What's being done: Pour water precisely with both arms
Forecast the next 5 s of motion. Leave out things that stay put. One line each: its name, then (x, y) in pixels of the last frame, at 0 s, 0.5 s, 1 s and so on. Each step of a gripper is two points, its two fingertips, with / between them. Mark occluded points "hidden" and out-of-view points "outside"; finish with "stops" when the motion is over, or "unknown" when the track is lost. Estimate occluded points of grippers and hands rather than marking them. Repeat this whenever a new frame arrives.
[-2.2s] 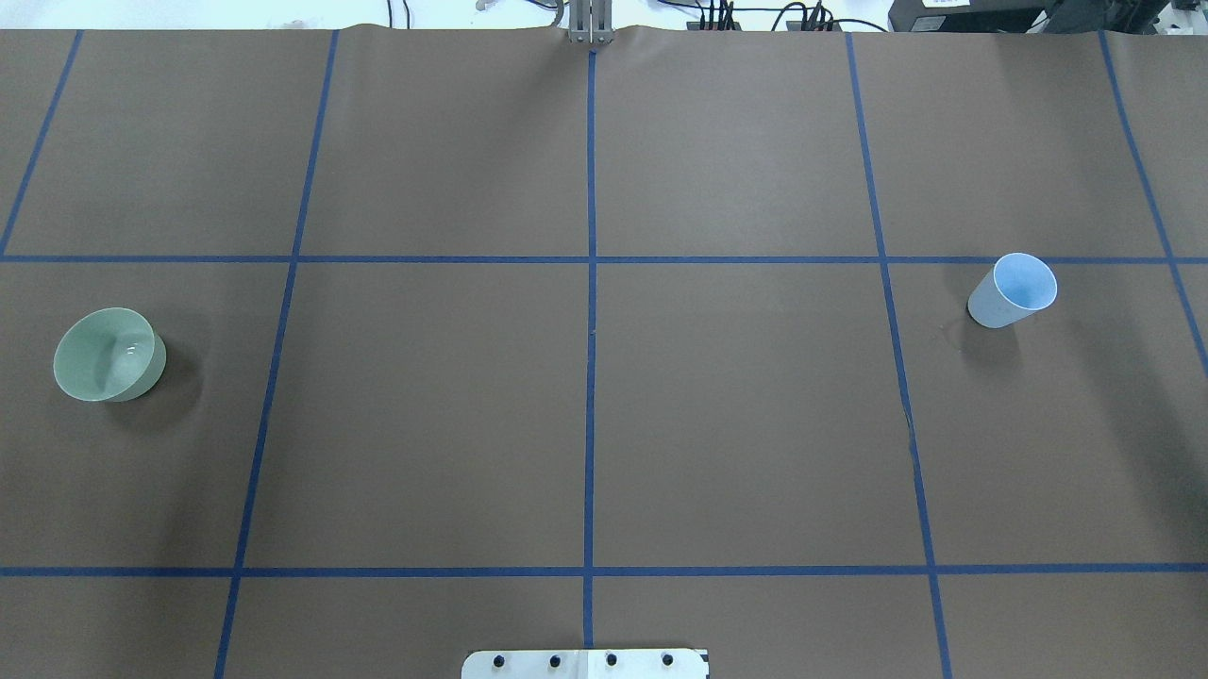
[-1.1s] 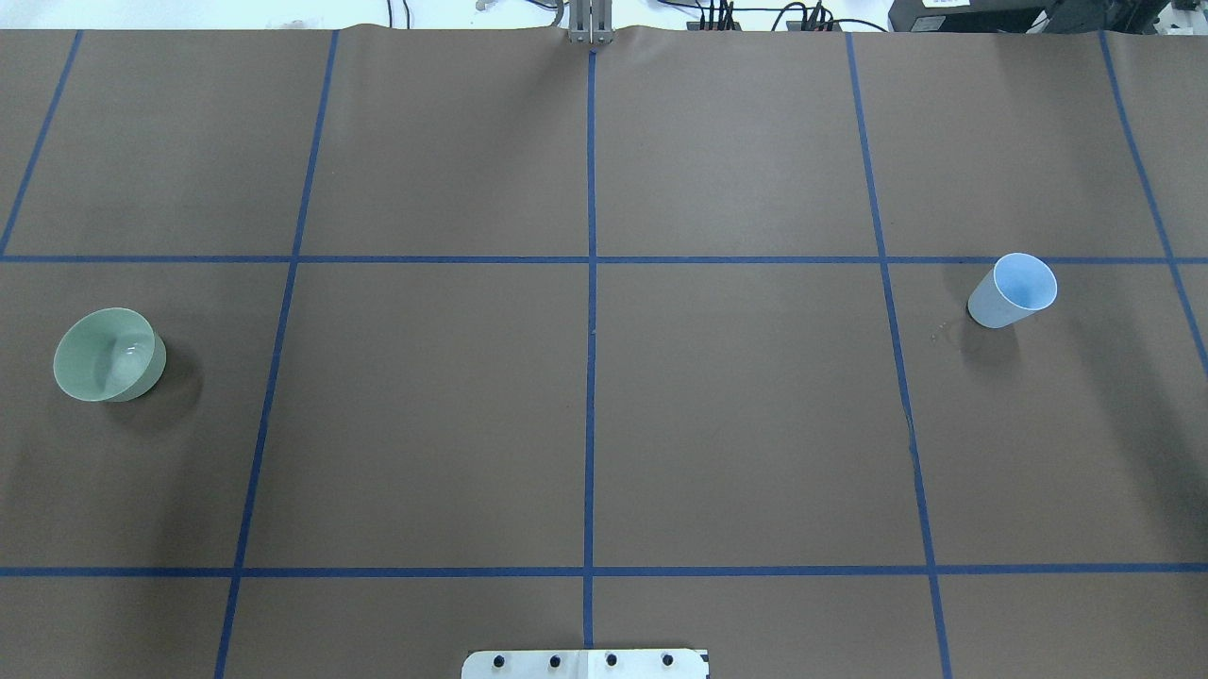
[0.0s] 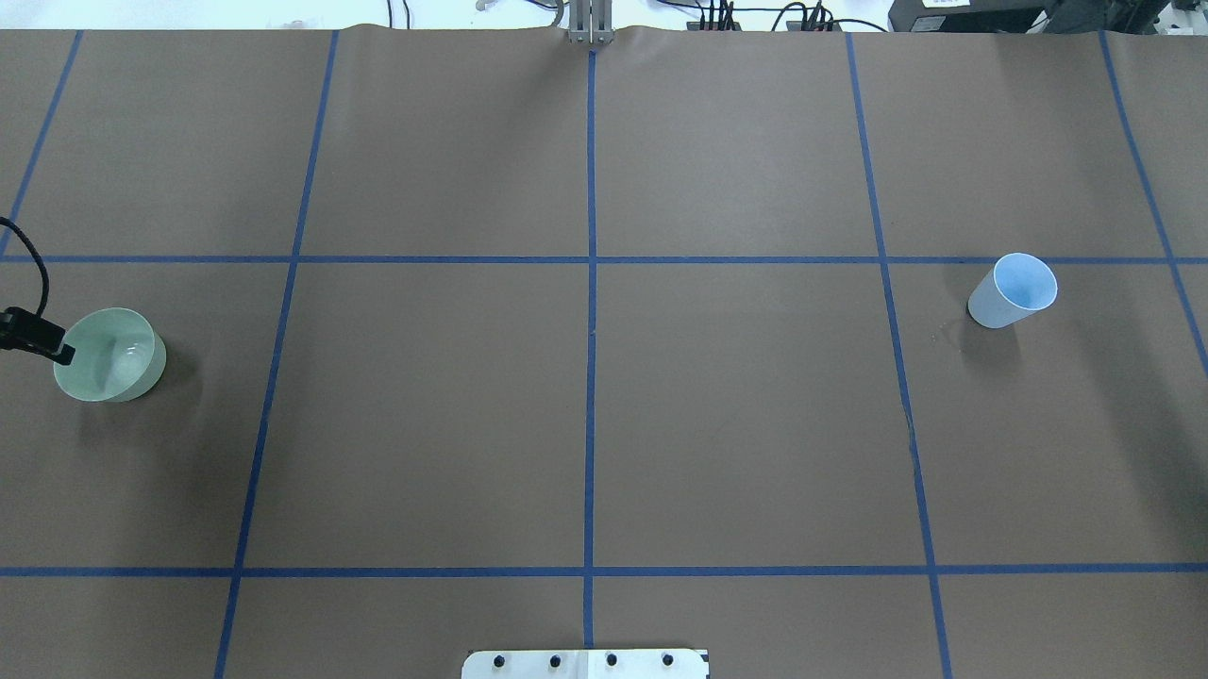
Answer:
pale green bowl: (109, 355) (109, 355) (129, 352) (243, 325) (407, 298) (564, 298) (580, 297) (585, 305) stops
robot's left gripper: (11, 360)/(78, 365) (26, 370)/(85, 376) (82, 364)/(91, 365) (191, 323)/(192, 323) (377, 324)/(378, 323) (521, 311)/(522, 311) (540, 314)/(542, 313) (544, 321)/(545, 321) (545, 324)/(548, 323) (529, 324)/(565, 313) (486, 297)/(551, 275)

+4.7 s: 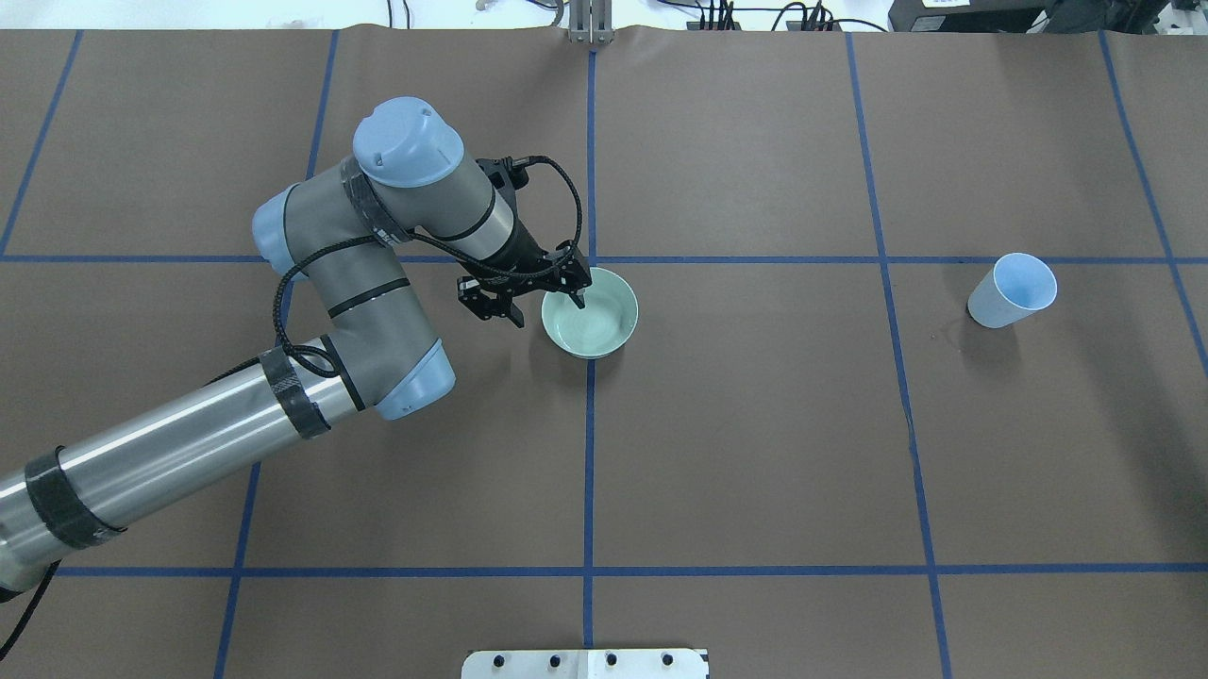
robot's left gripper: (522, 317)/(574, 301) (443, 297)/(509, 273) (389, 300)/(455, 276) (381, 294)/(446, 269) (376, 287)/(442, 262) stops
robot's right gripper: outside (1177, 273)/outside (1066, 306)/(1114, 275) (1047, 322)/(1094, 282) (1031, 328)/(1076, 288) (1004, 329)/(1048, 293) (987, 321)/(1032, 289) (985, 313)/(1031, 282) (982, 306)/(1029, 275) stops

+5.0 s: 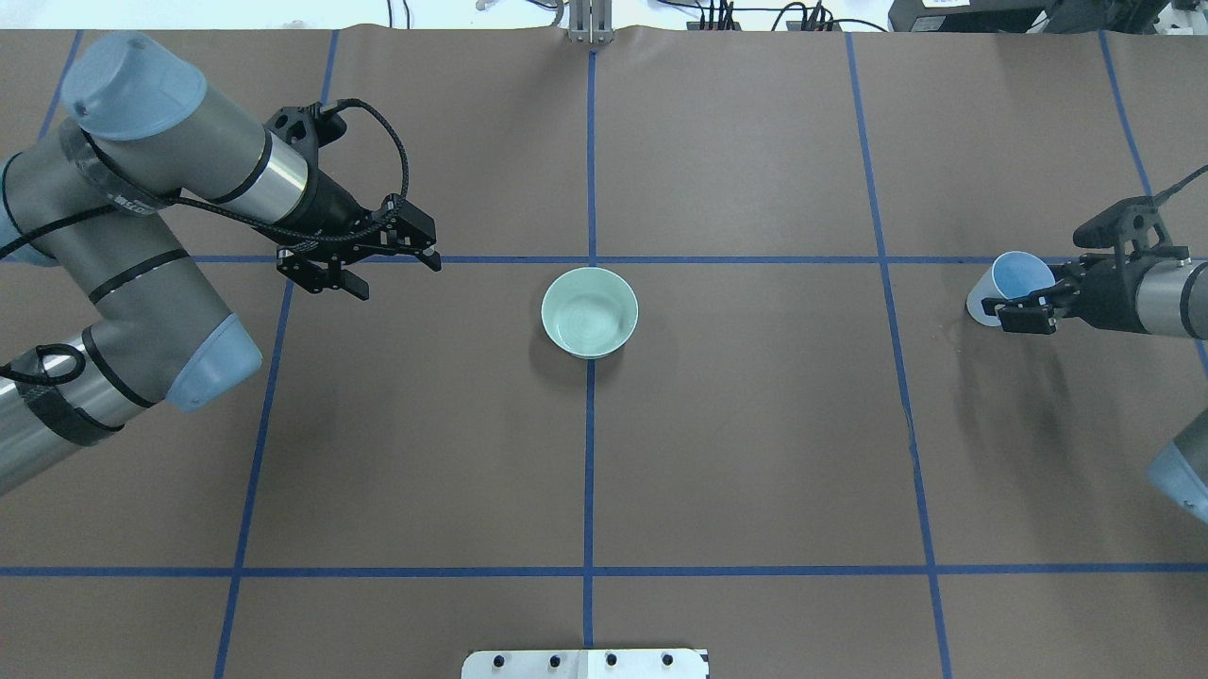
light blue cup: (1010, 289) (1001, 285) (993, 282) (946, 250) (856, 234) (743, 258) (710, 281) hidden hidden hidden (653, 296)
robot's left gripper: (369, 290)/(435, 265) (369, 290)/(435, 264) (369, 288)/(434, 262) (357, 273)/(423, 245) (353, 268)/(418, 240) (345, 262)/(410, 233) (342, 260)/(407, 231) (339, 262)/(404, 233) (334, 264)/(398, 235) (324, 255)/(388, 226) (305, 258)/(369, 231)
robot's right gripper: (977, 304)/(1025, 273) (978, 306)/(1021, 277) (969, 299)/(1002, 275) (906, 252)/(942, 229) (809, 253)/(849, 229) (718, 281)/(761, 253) (670, 315)/(712, 282) (654, 330)/(693, 293) (635, 334)/(672, 295) (639, 327)/(666, 281) (627, 320)/(645, 270)

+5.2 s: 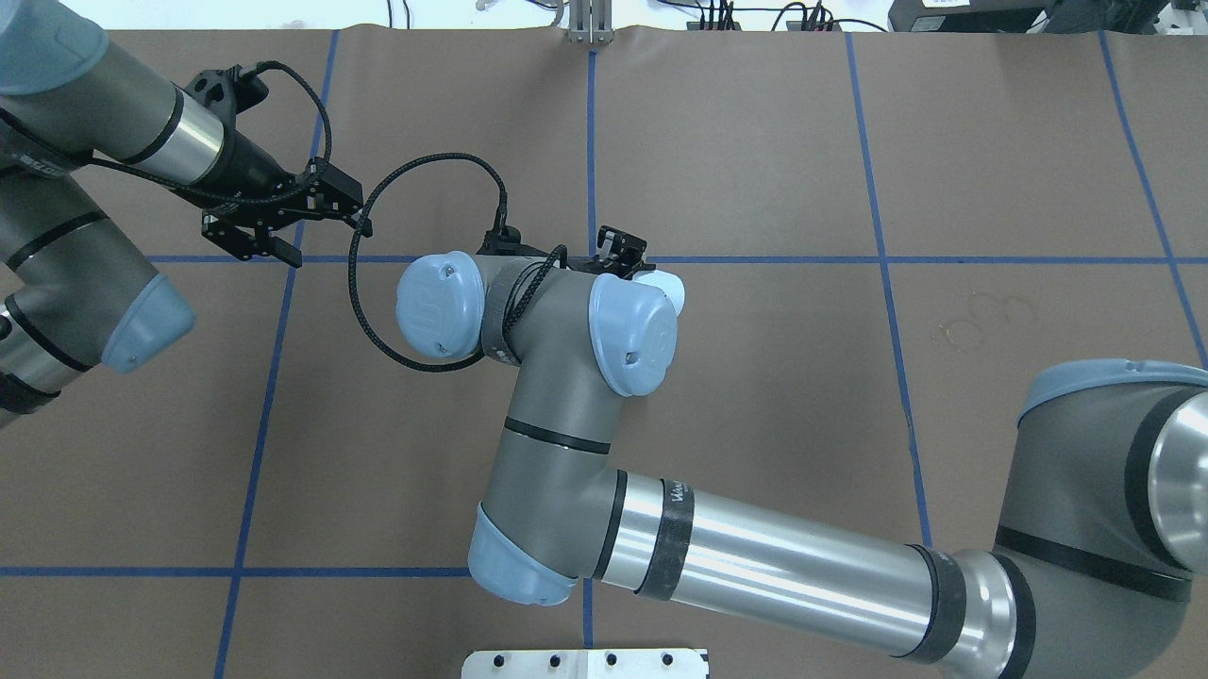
light blue cup: (653, 296) (643, 286) (632, 271) (633, 260) (635, 253) (633, 252) (629, 256) hidden hidden (963, 237) (1024, 275)
robot's left gripper: (301, 258)/(365, 231) (284, 257)/(348, 231) (277, 257)/(341, 232) (277, 258)/(341, 232) (276, 258)/(340, 232) (277, 258)/(341, 232) (277, 257)/(341, 232) (277, 257)/(342, 231) (277, 257)/(341, 231) stops
robot's right gripper: (630, 319)/(643, 268) (629, 312)/(632, 259) (626, 299)/(617, 246) (632, 290)/(616, 238) (638, 282)/(616, 232) (639, 282)/(615, 233) (626, 285)/(613, 231) (663, 271)/(680, 220) (790, 243)/(835, 213) (944, 257)/(994, 242) (1012, 282)/(1061, 278)

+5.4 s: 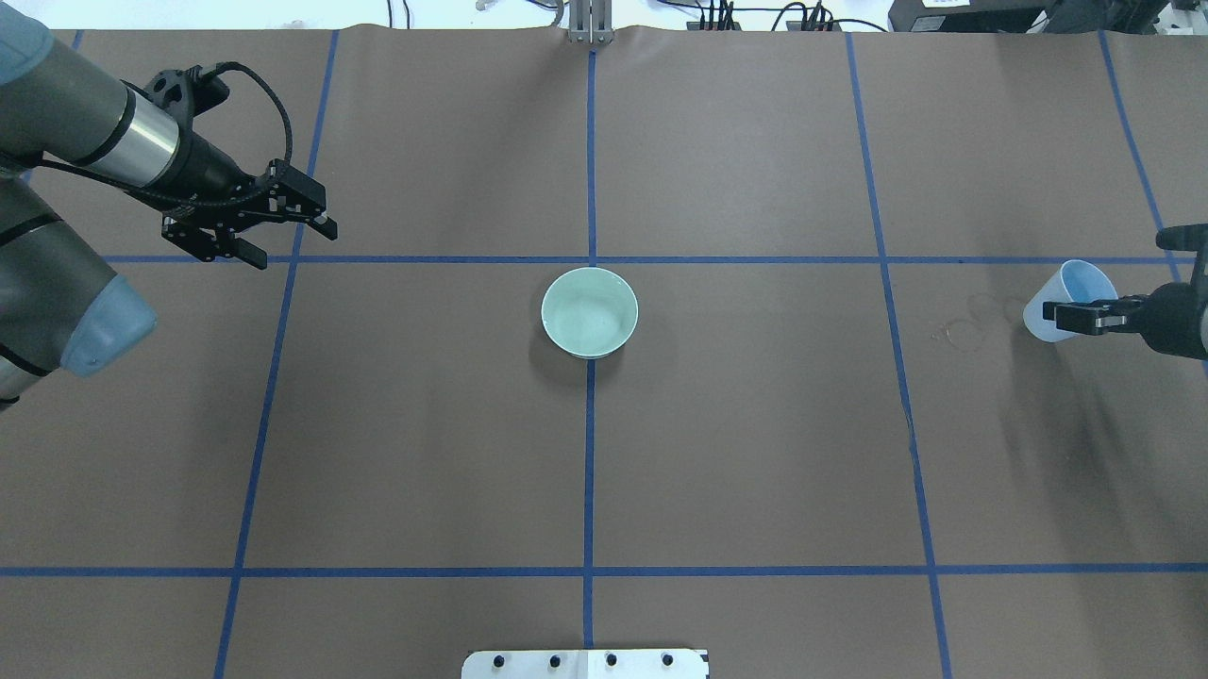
light blue cup: (1068, 302) (1087, 302) (1086, 305) (1083, 308) (1075, 317) (1068, 327) stops
robot's left gripper: (268, 260)/(332, 234) (266, 260)/(330, 233) (263, 261)/(327, 235) (262, 262)/(326, 236) (262, 263)/(326, 237) (262, 263)/(326, 236) (262, 263)/(326, 236) (264, 263)/(329, 237) (305, 271)/(370, 249) (437, 296)/(505, 279) (497, 311)/(564, 298)
robot's right gripper: (1038, 306)/(1082, 301) (1058, 308)/(1100, 302) (1059, 307)/(1101, 301) (1055, 311)/(1097, 305) (1044, 326)/(1085, 316) (1036, 337)/(1078, 326) (1043, 325)/(1099, 311) (1117, 287)/(1172, 276) (1159, 249)/outside (1200, 229)/outside (1203, 229)/outside

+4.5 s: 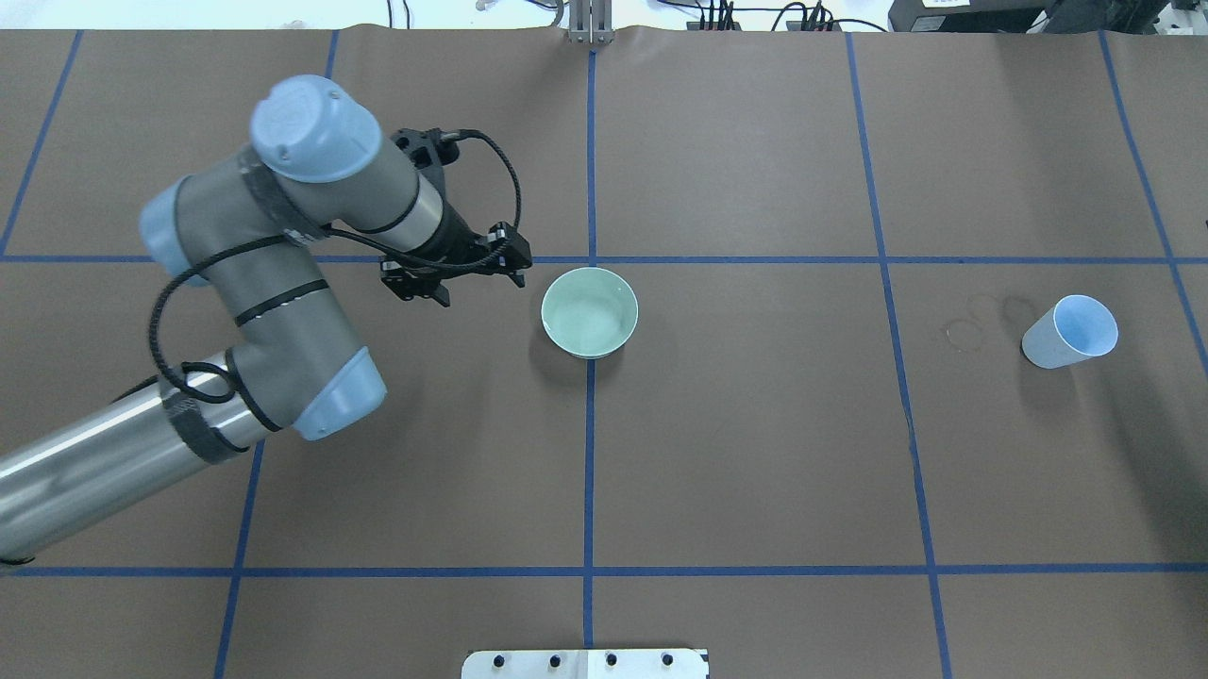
pale green bowl: (589, 313) (589, 313) (589, 313) (589, 313) (592, 306) (460, 305) (244, 308) (109, 314) (87, 319) (94, 317) (98, 319)
robot's left gripper: (446, 297)/(514, 280) (499, 312)/(566, 299) (516, 325)/(573, 315) (529, 327)/(562, 320) (546, 317)/(547, 316) (430, 300)/(431, 299) (187, 308)/(188, 308) (55, 311)/(56, 311) (43, 317)/(44, 317) (49, 315)/(51, 315) (53, 314)/(55, 314)

